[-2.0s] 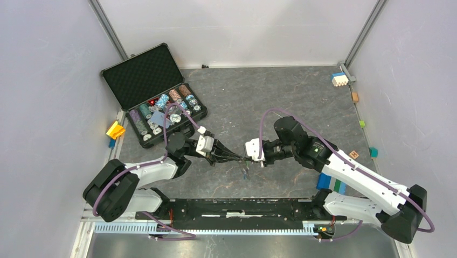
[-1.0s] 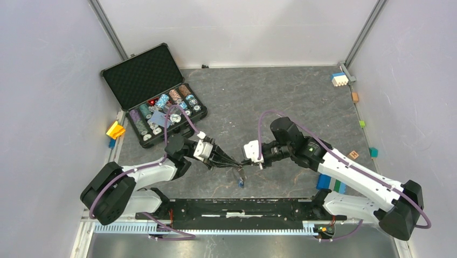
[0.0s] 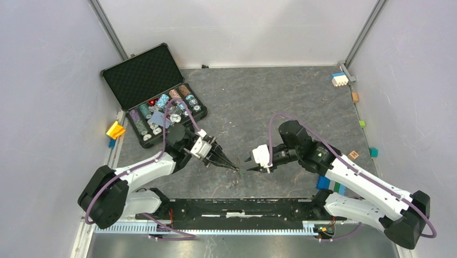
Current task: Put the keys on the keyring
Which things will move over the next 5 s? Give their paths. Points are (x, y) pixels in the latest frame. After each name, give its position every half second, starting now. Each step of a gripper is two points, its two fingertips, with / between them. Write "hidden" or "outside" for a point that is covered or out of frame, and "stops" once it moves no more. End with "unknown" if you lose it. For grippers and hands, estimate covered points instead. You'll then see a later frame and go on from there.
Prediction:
metal keyring plate: (238, 175) (239, 171) (241, 167) (239, 165) (239, 165) (239, 165) (240, 165) (247, 163) (254, 162) (253, 160) (252, 158)
key with blue tag: (236, 185) (239, 181) (242, 178) (240, 177) (238, 179) (238, 177) (239, 176) (248, 176) (259, 172) (263, 169) (265, 166)
key with green tag: (240, 172) (241, 171) (242, 169) (244, 164) (247, 162) (247, 161) (247, 161) (249, 159) hidden hidden hidden
robot's left gripper: (238, 169)/(238, 169) (239, 166)/(239, 166) (241, 162)/(241, 162) (239, 162)/(239, 162) (239, 161)/(239, 161) (238, 161)/(238, 161) (238, 163)/(238, 163) (240, 158)/(239, 162) (239, 150)/(234, 166) (242, 150)/(237, 165) (244, 153)/(242, 160)
robot's right gripper: (247, 169)/(245, 161) (244, 174)/(240, 161) (241, 172)/(239, 164) (243, 163)/(243, 163) (247, 161)/(247, 161) (247, 161)/(247, 161) (245, 160)/(245, 160) (247, 158)/(247, 157) (252, 157)/(252, 157) (256, 150)/(256, 150) (257, 149)/(257, 148)

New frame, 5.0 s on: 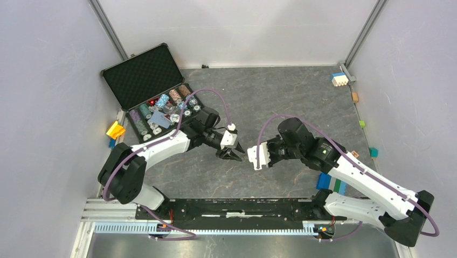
key with blue tag: (265, 166) (265, 167) (266, 169) (264, 171) (264, 171) (265, 171) (264, 174) (262, 173) (263, 175) (268, 178) (270, 181)
robot's left gripper: (245, 154)/(242, 160) (246, 157)/(244, 160) (246, 152)/(244, 159) (248, 152)/(247, 157) (248, 156)/(248, 156) (246, 149)/(243, 160) (243, 154)/(241, 164) (248, 153)/(246, 161) (248, 157)/(248, 157) (245, 155)/(245, 155) (242, 150)/(242, 150)
robot's right gripper: (257, 149)/(257, 148) (257, 149)/(257, 148) (258, 151)/(258, 150) (259, 152)/(259, 151) (259, 154)/(259, 154) (260, 155)/(260, 154) (260, 154)/(260, 154) (260, 154)/(260, 154) (260, 154)/(260, 154) (262, 154)/(262, 154) (264, 157)/(263, 155)

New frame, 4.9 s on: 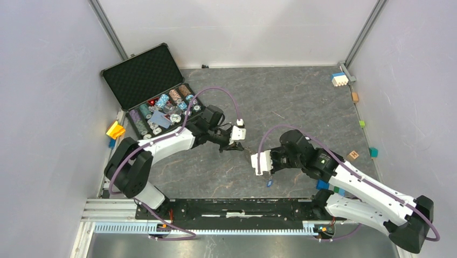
metal keyring plate: (253, 157) (248, 155) (248, 161) (248, 164) (248, 165) (248, 165) (248, 162) (247, 157) (244, 155) stops
key with blue tag: (269, 182) (276, 171) (274, 170) (273, 169) (274, 170) (274, 170) (273, 169) (268, 167) (255, 166) (242, 165) (248, 165)
key with green tag: hidden hidden hidden (252, 157) (253, 157) (253, 157) (253, 157) hidden hidden (240, 152) (245, 150)
robot's left gripper: (243, 150)/(243, 150) (238, 147)/(238, 147) (237, 147)/(237, 147) (232, 152)/(230, 159) (234, 151)/(233, 157) (234, 155)/(234, 157) (236, 152)/(236, 152) (240, 147)/(240, 147) (243, 148)/(243, 148) stops
robot's right gripper: (263, 157)/(263, 155) (265, 160)/(264, 151) (257, 155)/(257, 146) (257, 154)/(257, 145) (259, 157)/(259, 147) (259, 157)/(259, 147) (259, 157)/(259, 148) (258, 150)/(259, 140) (252, 146)/(253, 137) (249, 152)/(249, 144) (247, 149)/(247, 146)

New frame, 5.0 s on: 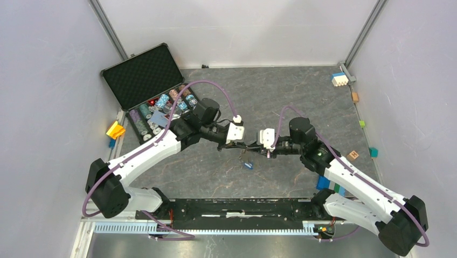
metal keyring plate: (244, 153) (244, 152) (244, 152) (244, 152) (245, 151) (244, 155) (241, 163) (239, 171) (240, 167) (242, 162) (244, 157)
key with green tag: (245, 150) (244, 151) (244, 151) (243, 151) (243, 151) (242, 153) (242, 158) (241, 163) (240, 162) (240, 160) (240, 157)
robot's left gripper: (246, 148)/(246, 148) (246, 148)/(246, 148) (245, 146)/(244, 153) (248, 143)/(247, 148) (248, 145)/(248, 145) (245, 148)/(245, 148) (238, 167)/(238, 167) (236, 169)/(236, 169) (236, 168)/(236, 168) (240, 161)/(240, 161) (244, 154)/(244, 154)
robot's right gripper: (247, 149)/(247, 146) (248, 146)/(248, 146) (249, 145)/(249, 145) (250, 143)/(250, 143) (250, 143)/(250, 143) (251, 149)/(252, 143) (255, 162)/(253, 152) (254, 163)/(253, 154) (253, 164)/(252, 155) (251, 160)/(249, 152) (248, 154)/(247, 149)

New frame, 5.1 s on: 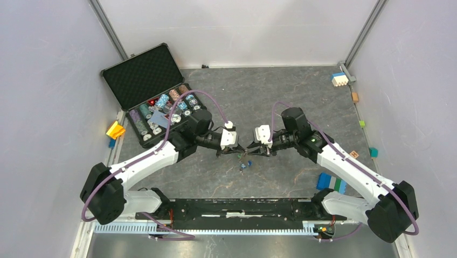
metal keyring plate: (244, 156) (243, 153) (246, 149) (246, 146) (247, 143) (248, 140) (250, 138) (250, 137) (251, 136) (250, 134) (250, 132)
key with blue tag: (246, 166) (245, 163) (246, 161) (246, 156) (249, 154) (253, 152) (258, 150) (260, 149) (262, 148) stops
key with green tag: (240, 157) (238, 153) (237, 151) (238, 150) (242, 148) (247, 147) (253, 145) (254, 145) (255, 145) (255, 143) (253, 142)
robot's left gripper: (245, 152)/(245, 152) (246, 146)/(246, 146) (246, 142)/(246, 142) (245, 140)/(245, 140) (246, 135)/(246, 135) (245, 135)/(245, 135) (244, 134)/(244, 134) (244, 134)/(244, 134) (245, 135)/(245, 135) (246, 132)/(246, 132) (246, 130)/(246, 130)
robot's right gripper: (248, 153)/(247, 148) (249, 151)/(248, 145) (252, 151)/(252, 148) (253, 144)/(253, 144) (254, 140)/(254, 140) (254, 139)/(254, 139) (255, 138)/(255, 138) stops

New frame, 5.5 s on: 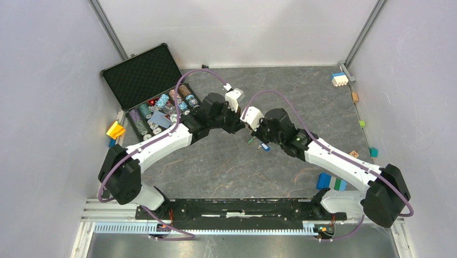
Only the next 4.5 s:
metal keyring plate: (249, 130) (249, 129) (250, 129) (250, 129) (249, 128) (246, 129) (247, 131) (249, 140) stops
key with green tag: (252, 140) (252, 139) (253, 139) (253, 139) (253, 140) (250, 142) (254, 140) (252, 147) stops
robot's left gripper: (244, 125)/(244, 125) (245, 123)/(245, 123) (245, 123)/(245, 123) (246, 124)/(246, 124) (245, 121)/(245, 121) (245, 120)/(245, 120) (241, 121)/(247, 128) (245, 131)/(245, 141) (242, 141)/(242, 141) (244, 139)/(243, 146)
robot's right gripper: (255, 130)/(255, 130) (255, 128)/(255, 128) (256, 129)/(256, 129) (257, 129)/(257, 129) (256, 128)/(256, 128) (255, 128)/(255, 128) (255, 128)/(255, 128) (252, 139)/(252, 139) stops

